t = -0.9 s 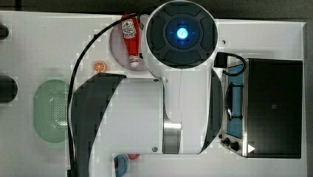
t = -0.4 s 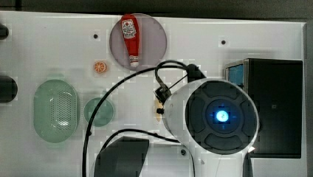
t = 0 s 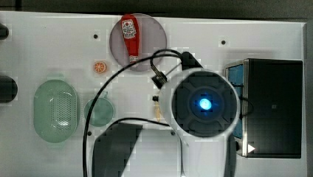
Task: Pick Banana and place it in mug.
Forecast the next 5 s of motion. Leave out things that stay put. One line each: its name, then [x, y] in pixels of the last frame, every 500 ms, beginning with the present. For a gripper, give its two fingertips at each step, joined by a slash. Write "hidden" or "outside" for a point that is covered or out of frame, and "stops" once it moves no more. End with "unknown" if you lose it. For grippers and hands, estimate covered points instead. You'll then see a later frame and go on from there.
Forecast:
peeled yellow toy banana: [161, 108] [161, 108] hidden hidden hidden hidden hidden [117, 91] [96, 96] [87, 105] [108, 109]
gripper: [181, 110]/[160, 86] [178, 96]/[156, 84] [180, 102]/[158, 97] [172, 108]/[152, 105] [168, 110]/[157, 109] [171, 100]/[161, 99] [170, 91]/[156, 89] [137, 92]/[122, 90] [85, 115]/[71, 112] [86, 117]/[74, 113] [103, 115]/[89, 108]

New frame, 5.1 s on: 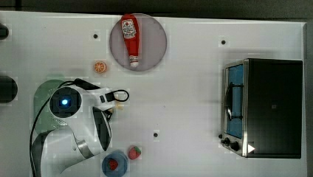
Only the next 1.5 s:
peeled yellow toy banana: [112, 106] [118, 89] hidden [122, 80]
gripper: [106, 113]/[88, 105] [106, 109]/[84, 100] [130, 96]/[104, 76] [207, 116]/[184, 83]

